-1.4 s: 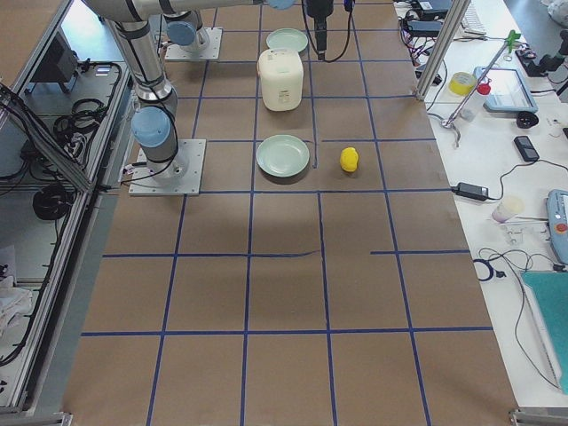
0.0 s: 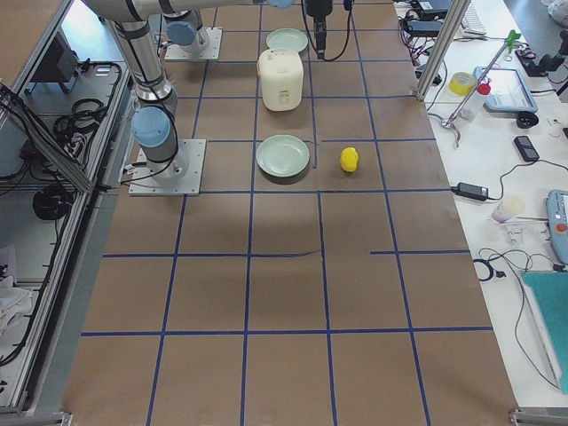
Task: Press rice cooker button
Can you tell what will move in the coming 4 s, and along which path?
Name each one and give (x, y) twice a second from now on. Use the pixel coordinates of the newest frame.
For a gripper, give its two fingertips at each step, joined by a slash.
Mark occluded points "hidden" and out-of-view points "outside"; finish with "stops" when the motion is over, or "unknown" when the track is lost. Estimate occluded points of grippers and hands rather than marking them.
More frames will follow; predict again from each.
cream rice cooker lid: (280, 60) (280, 60) (280, 60) (280, 60) (280, 60) (280, 60) (279, 51) (278, 38) (278, 31)
black robot gripper: (320, 59)/(321, 59) (310, 60)/(311, 60) (299, 61)/(300, 61) (290, 63)/(290, 63) (283, 68)/(283, 68) (281, 71)/(282, 71) (294, 66)/(295, 66) (312, 59)/(313, 59) (321, 56)/(322, 56)

